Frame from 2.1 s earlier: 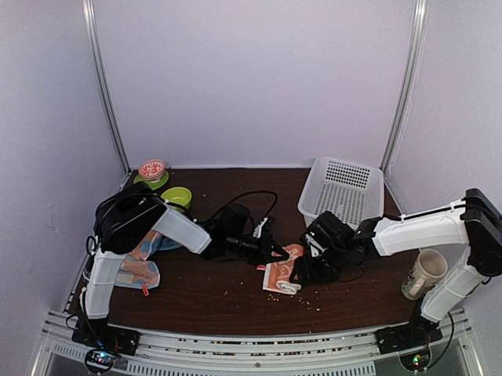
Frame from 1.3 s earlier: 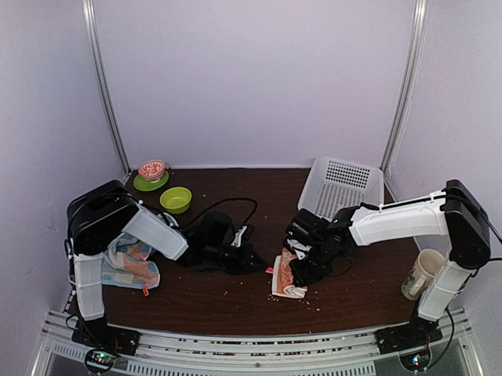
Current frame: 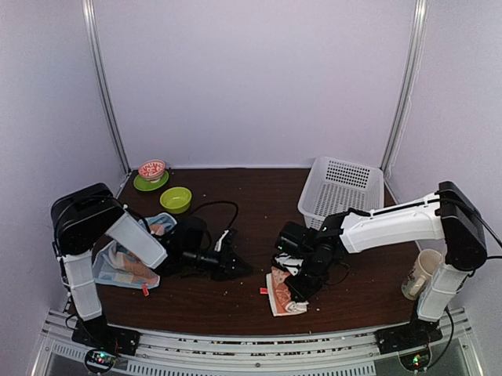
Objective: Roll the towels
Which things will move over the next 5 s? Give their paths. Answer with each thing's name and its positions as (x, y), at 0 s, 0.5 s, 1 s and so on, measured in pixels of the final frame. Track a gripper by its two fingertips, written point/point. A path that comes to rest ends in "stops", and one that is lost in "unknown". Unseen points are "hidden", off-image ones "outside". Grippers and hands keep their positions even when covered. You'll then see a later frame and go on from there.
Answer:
orange patterned towel: (287, 291) (286, 288) (283, 283) (282, 279) (282, 275) (280, 275) (278, 274) (273, 275) (263, 277) (279, 261) (335, 192)
robot's left gripper: (253, 271)/(253, 271) (278, 263)/(278, 263) (277, 276)/(277, 276) (279, 274)/(280, 274) (278, 272)/(278, 272) (276, 273)/(276, 273) (275, 274)/(275, 274) (264, 278)/(264, 277) (242, 271)/(243, 271) (226, 264)/(226, 264) (233, 256)/(233, 256)
robot's right gripper: (295, 299)/(297, 297) (293, 295)/(296, 293) (290, 291)/(292, 289) (283, 288)/(296, 284) (295, 269)/(308, 273) (280, 264)/(291, 271) (270, 269)/(283, 275) (265, 270)/(278, 275) (259, 275)/(267, 276) (275, 261)/(280, 261) (341, 167)/(345, 170)

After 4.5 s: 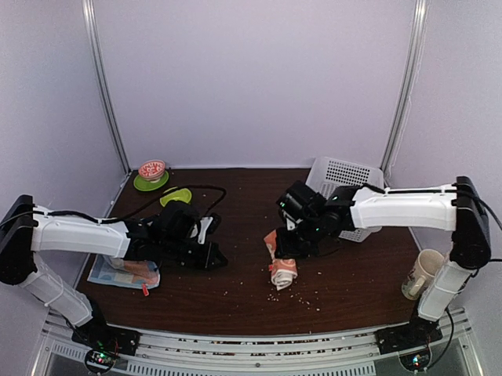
orange patterned towel: (281, 260) (339, 186) (339, 195) (319, 220) (309, 217) (314, 191) (308, 207) (309, 216) (309, 221) (318, 217) (323, 216)
white plastic basket: (342, 199) (342, 199) (342, 199) (333, 208) (318, 226) stops
robot's left gripper: (226, 263)/(226, 263) (234, 255)/(235, 255) (244, 245)/(244, 245) (246, 241)/(246, 241) (242, 238)/(242, 238) (240, 234)/(241, 234) (257, 229)/(257, 229) (259, 230)/(260, 230) (259, 236)/(260, 236) stops
robot's right gripper: (278, 254)/(283, 254) (345, 166)/(348, 168) (337, 190)/(340, 193) (320, 222)/(322, 226) (300, 238)/(303, 241) (307, 168)/(311, 170) (308, 205)/(311, 205) (301, 213)/(304, 212) (307, 218)/(310, 216) (313, 216)/(323, 209) (321, 212)/(324, 210)

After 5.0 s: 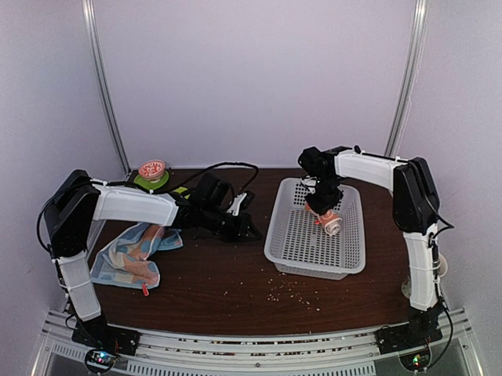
orange patterned towel: (323, 215) (336, 211) (331, 211) (337, 215) (339, 214) (338, 213) (341, 214) (344, 215) (344, 214) (346, 210) (349, 193)
white plastic basket: (316, 229) (316, 228) (316, 227) (318, 225) (318, 224) (318, 224) (319, 224) (320, 223) (320, 222) (322, 216) (331, 199)
robot's left gripper: (261, 238)/(261, 238) (261, 238)/(261, 238) (261, 238)/(261, 238) (261, 239)/(261, 239) (261, 240)/(261, 240) (261, 240)/(261, 240) (261, 240)/(261, 240) (257, 239)/(257, 239) (215, 231)/(215, 231) (176, 236)/(181, 236) (161, 238)/(176, 237)
robot's right gripper: (322, 212)/(326, 210) (334, 205)/(338, 204) (331, 205)/(335, 206) (336, 208)/(348, 210) (337, 202)/(354, 205) (329, 186)/(340, 190) (330, 202)/(340, 206) (329, 178)/(342, 185) (280, 251)/(292, 246) (287, 283)/(301, 278) (313, 247)/(329, 246)

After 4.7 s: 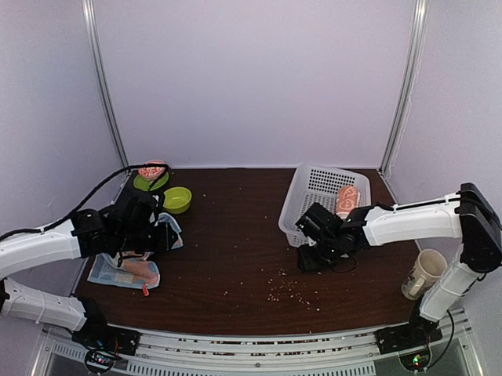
orange patterned towel: (347, 204) (351, 183) stops
blue polka-dot towel: (136, 255) (136, 255) (136, 255) (136, 255) (199, 257) (264, 259) (279, 259) stops
white plastic basket: (325, 209) (336, 190) stops
robot's left gripper: (170, 237)/(176, 237) (145, 238)/(166, 233) (150, 232)/(171, 229) (167, 236)/(169, 236) (252, 222)/(269, 231) (184, 268)/(213, 273) (182, 277)/(202, 269) (203, 273)/(204, 272) (196, 270)/(207, 264) (196, 270)/(204, 267) (199, 269)/(202, 268)
robot's right gripper: (299, 265)/(315, 262) (319, 230)/(335, 231) (288, 239)/(304, 236) (301, 220)/(317, 218) (346, 192)/(364, 192) (335, 246)/(352, 245) (335, 245)/(350, 247) (336, 254)/(354, 257) (345, 247)/(362, 255) (334, 244)/(351, 250) (339, 259)/(345, 260)

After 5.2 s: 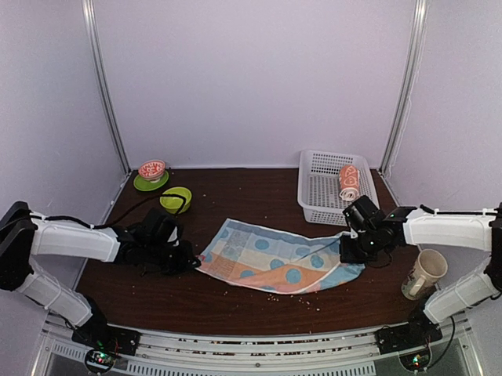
blue polka-dot towel: (278, 259) (251, 251) (265, 253) (259, 270) (257, 255) (259, 245) (260, 241) (260, 252) (258, 263) (255, 268) (253, 272)
robot's left gripper: (198, 264)/(199, 264) (167, 224)/(167, 223) (131, 217)/(131, 217) (170, 241)/(170, 241) (180, 213)/(180, 212) (181, 223)/(181, 222) (158, 218)/(158, 218) (176, 240)/(177, 239) (179, 225)/(179, 224) (170, 249)/(170, 249) (169, 260)/(169, 260)
robot's right gripper: (344, 256)/(344, 257) (336, 209)/(336, 209) (364, 180)/(365, 180) (332, 217)/(332, 217) (322, 194)/(323, 194) (327, 213)/(327, 213) (351, 194)/(352, 194) (341, 215)/(342, 215) (332, 210)/(332, 210) (336, 237)/(337, 237) (336, 247)/(336, 247)

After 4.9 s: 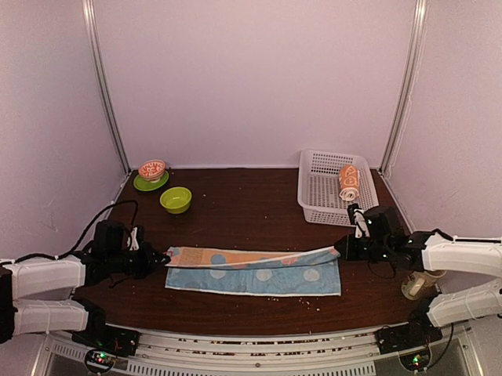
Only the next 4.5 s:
robot's left gripper: (169, 260)/(169, 259) (169, 263)/(169, 263) (167, 270)/(168, 269) (163, 279)/(172, 271) (157, 253)/(167, 244) (179, 268)/(182, 266) (173, 274)/(177, 271) (202, 242)/(206, 240) (206, 278)/(207, 277) (208, 289)/(213, 288)
robot's right gripper: (336, 245)/(336, 245) (335, 261)/(335, 261) (337, 263)/(338, 263) (333, 276)/(342, 275) (330, 254)/(342, 256) (323, 267)/(333, 272) (328, 260)/(345, 269) (324, 262)/(340, 266) (320, 263)/(337, 265) (317, 247)/(335, 249)

